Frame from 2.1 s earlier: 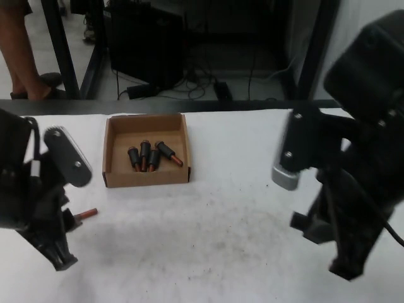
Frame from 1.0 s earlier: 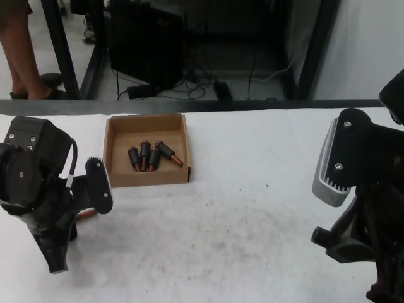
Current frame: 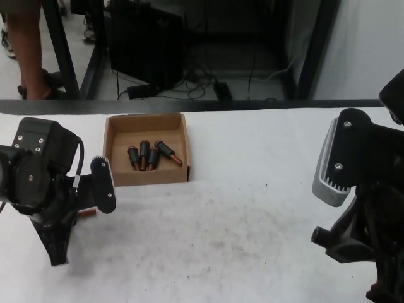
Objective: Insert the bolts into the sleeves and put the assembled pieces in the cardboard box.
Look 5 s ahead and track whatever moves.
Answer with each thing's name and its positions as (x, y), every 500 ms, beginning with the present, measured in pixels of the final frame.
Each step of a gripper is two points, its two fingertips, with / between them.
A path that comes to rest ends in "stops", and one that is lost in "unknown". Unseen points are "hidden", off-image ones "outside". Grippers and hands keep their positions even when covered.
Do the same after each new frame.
copper-colored bolt: (78, 215) (92, 235) (103, 254) (109, 272) (116, 291) (116, 291) hidden (116, 291) (116, 291) (117, 292) (126, 288)
black sleeve: (327, 239) (330, 237) (333, 239) (336, 249) (339, 259) (341, 259) (343, 260) (346, 262) (346, 263) (346, 263) (339, 262)
left gripper: (73, 223)/(70, 212) (82, 238)/(85, 227) (88, 250)/(100, 238) (88, 256)/(116, 241) (88, 261)/(132, 244) (124, 221)/(126, 198) (110, 271)/(138, 254) (83, 291)/(137, 267) (84, 294)/(135, 270) (91, 299)/(137, 280) (109, 288)/(140, 276)
right gripper: (328, 252)/(335, 235) (331, 249)/(338, 233) (334, 251)/(340, 235) (337, 261)/(343, 245) (340, 271)/(346, 255) (341, 270)/(348, 255) (344, 271)/(350, 255) (346, 274)/(352, 258) (347, 275)/(353, 258) (347, 275)/(353, 258) (339, 274)/(346, 258)

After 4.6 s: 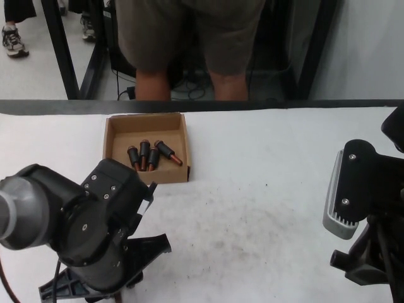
copper-colored bolt: (117, 292) (128, 287) (135, 258) (140, 123) (143, 91) (143, 89) (142, 84) (143, 83) (145, 83) (148, 91) (153, 107)
black sleeve: (346, 263) (337, 262) (312, 247) (225, 179) (177, 154) (165, 139) (164, 134) (161, 122) (158, 113) (158, 120) (158, 124)
left gripper: (93, 300)/(137, 282) (113, 285)/(140, 275) (128, 250)/(141, 247) (145, 111)/(145, 120) (153, 75)/(146, 90) (151, 68)/(144, 85) (150, 64)/(142, 81) (151, 64)/(144, 81) (153, 66)/(146, 82) (156, 75)/(149, 90) (158, 84)/(149, 98)
right gripper: (347, 275)/(353, 258) (337, 274)/(344, 258) (312, 261)/(320, 245) (223, 192)/(231, 179) (171, 167)/(181, 156) (157, 152)/(169, 144) (156, 148)/(167, 140) (152, 134)/(164, 128) (150, 125)/(161, 119) (150, 132)/(162, 126) (150, 135)/(162, 129)

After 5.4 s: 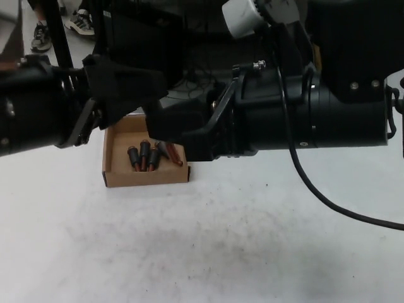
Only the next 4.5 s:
copper-colored bolt: (163, 130) (167, 142) (143, 112) (140, 134) (137, 153) (135, 158) (138, 158) stops
black sleeve: (157, 117) (160, 129) (137, 102) (136, 127) (135, 149) (134, 155) (138, 155) stops
assembled bolt and sleeve: (135, 160) (135, 160) (135, 160) (135, 161) (131, 163) (121, 166) stops
left gripper: (166, 83)/(146, 101) (155, 22)/(135, 56) outside outside outside outside outside (65, 254)/(39, 259) outside outside
right gripper: (148, 126)/(160, 121) (155, 145)/(165, 134) (133, 111)/(143, 103) (132, 131)/(142, 126) (131, 147)/(144, 144) (145, 126)/(166, 120) (188, 86)/(209, 82) (273, 139)/(294, 136) outside outside

